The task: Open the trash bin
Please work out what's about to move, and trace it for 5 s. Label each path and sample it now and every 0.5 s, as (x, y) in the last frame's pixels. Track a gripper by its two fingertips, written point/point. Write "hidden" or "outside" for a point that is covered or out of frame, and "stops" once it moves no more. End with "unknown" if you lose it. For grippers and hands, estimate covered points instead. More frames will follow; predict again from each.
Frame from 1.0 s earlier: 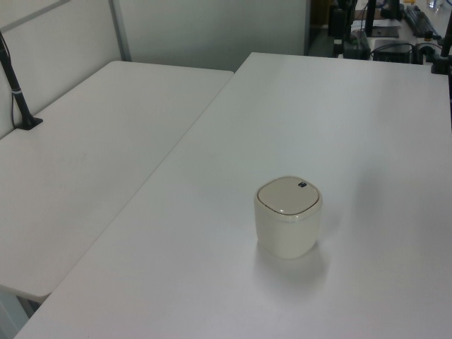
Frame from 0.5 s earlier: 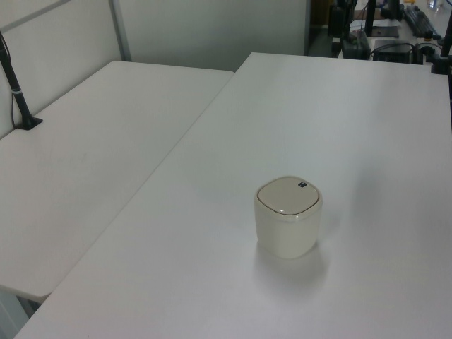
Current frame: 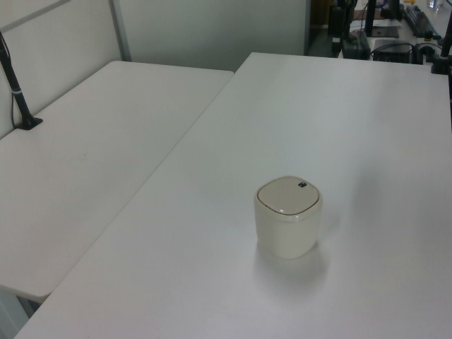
cream trash bin lid: (288, 196) (288, 196) (288, 196) (288, 196) (288, 196) (288, 196) (288, 196) (288, 195) (277, 187) stops
gripper: (344, 41)/(336, 52) (342, 48)/(339, 53) (340, 52)/(340, 53) (329, 66)/(329, 66) (322, 108)/(322, 108) (311, 162)/(311, 162) (301, 183)/(301, 184) (300, 185)/(300, 186) (296, 140)/(296, 141) (324, 71)/(323, 73) (340, 48)/(334, 56)

